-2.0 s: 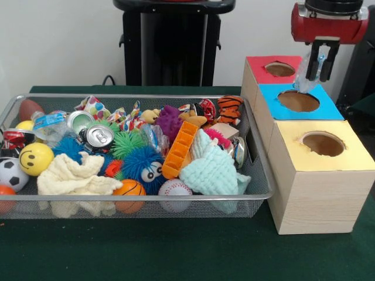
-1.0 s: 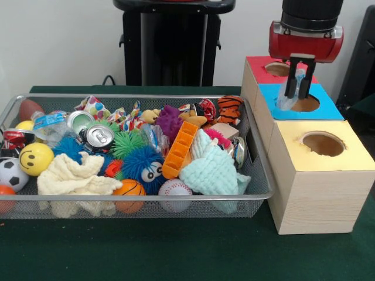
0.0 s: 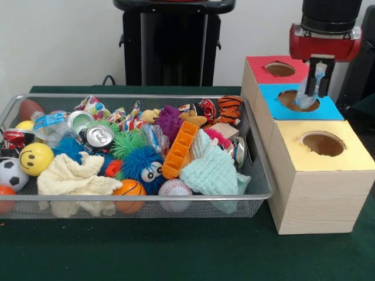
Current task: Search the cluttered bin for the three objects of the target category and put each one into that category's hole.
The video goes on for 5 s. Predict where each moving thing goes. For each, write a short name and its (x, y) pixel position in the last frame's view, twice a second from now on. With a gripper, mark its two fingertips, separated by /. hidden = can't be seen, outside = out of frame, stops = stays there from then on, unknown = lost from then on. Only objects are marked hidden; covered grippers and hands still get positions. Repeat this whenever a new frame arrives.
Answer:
crushed clear plastic bottle: (309, 88) (316, 90) (306, 95) (299, 97) (301, 97) (301, 98) (302, 98) (302, 98) (302, 97) (299, 93) (299, 93)
gripper: (320, 96)/(318, 96) (317, 102)/(315, 102) (301, 107)/(299, 107) (293, 108)/(292, 108) (294, 113)/(292, 112) (294, 113)/(293, 113) (314, 115)/(291, 113) (314, 115)/(291, 113) (311, 111)/(288, 109) (305, 89)/(283, 87) (304, 72)/(281, 69)

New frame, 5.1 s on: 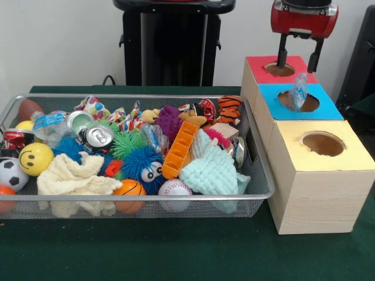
gripper: (304, 72)/(281, 69) (304, 72)/(282, 69) (291, 70)/(291, 70) (291, 68)/(291, 68) (291, 73)/(291, 73) (287, 83)/(287, 83) (288, 84)/(288, 84) (293, 85)/(293, 85) (300, 93)/(300, 93) (302, 109)/(302, 109) (302, 116)/(302, 116)

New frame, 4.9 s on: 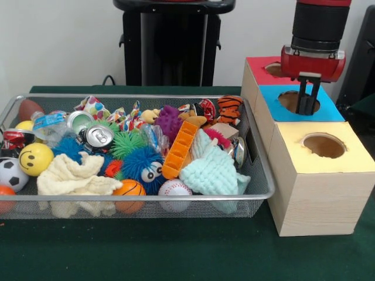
gripper: (302, 115)/(302, 115) (302, 115)/(302, 115) (298, 82)/(298, 82) (295, 17)/(295, 17) (250, 33)/(250, 33) (187, 59)/(187, 59) (186, 71)/(186, 71) (197, 88)/(197, 88) (190, 94)/(190, 94) (175, 98)/(175, 98) (159, 103)/(159, 103)

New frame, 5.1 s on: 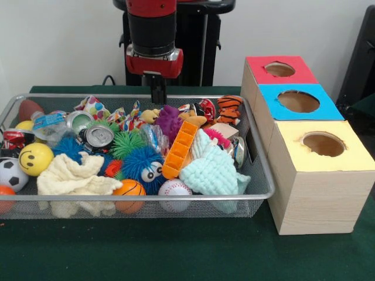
purple spiky rubber toy: (169, 123) (171, 126) (176, 127) (176, 126) (171, 123) (171, 124) (171, 124) (171, 126) (169, 129) (168, 129) (169, 119)
crushed clear plastic bottle: (155, 139) (156, 139) (158, 139) (159, 139) (155, 139) (155, 139) (155, 139) (154, 140) (152, 141) (152, 142) (147, 144)
gripper: (157, 105)/(157, 105) (157, 116)/(157, 116) (169, 121)/(150, 120) (169, 117)/(149, 115) (167, 106)/(147, 104) (161, 116)/(141, 113) (164, 128)/(144, 126) (162, 140)/(148, 139) (153, 145)/(153, 145) (153, 146)/(153, 146) (160, 123)/(160, 123)

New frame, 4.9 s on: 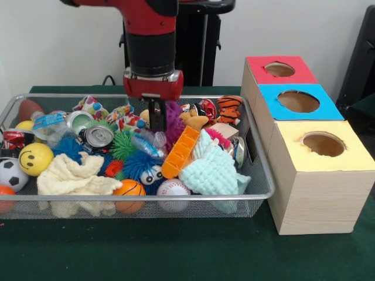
purple spiky rubber toy: (166, 124) (182, 101) (180, 102) (174, 121) (162, 129) stops
crushed clear plastic bottle: (149, 143) (136, 146) stops
gripper: (155, 132)/(155, 132) (176, 98)/(176, 98) (174, 95)/(174, 95) (184, 100)/(163, 98) (204, 97)/(181, 95) (194, 98)/(172, 96) (156, 110)/(135, 107) (149, 125)/(127, 121) (145, 137)/(123, 133) (143, 146)/(120, 142) (148, 155)/(126, 151)

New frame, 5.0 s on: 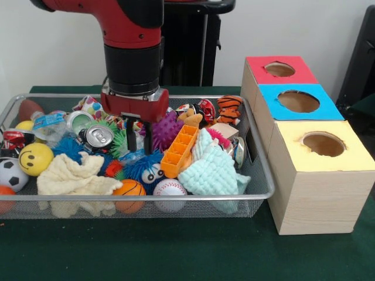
crushed clear plastic bottle: (135, 148) (135, 149) (134, 148) (135, 148) (135, 148) (135, 147) (126, 144) (121, 147) (119, 149) (135, 132) (162, 103)
gripper: (148, 155)/(126, 151) (136, 154)/(136, 154) (137, 149)/(137, 149) (149, 151)/(127, 147) (150, 151)/(128, 147) (150, 148)/(129, 144) (139, 140)/(119, 137) (129, 143)/(114, 140) (127, 148)/(114, 146) (138, 133)/(124, 131) (174, 96)/(159, 94)

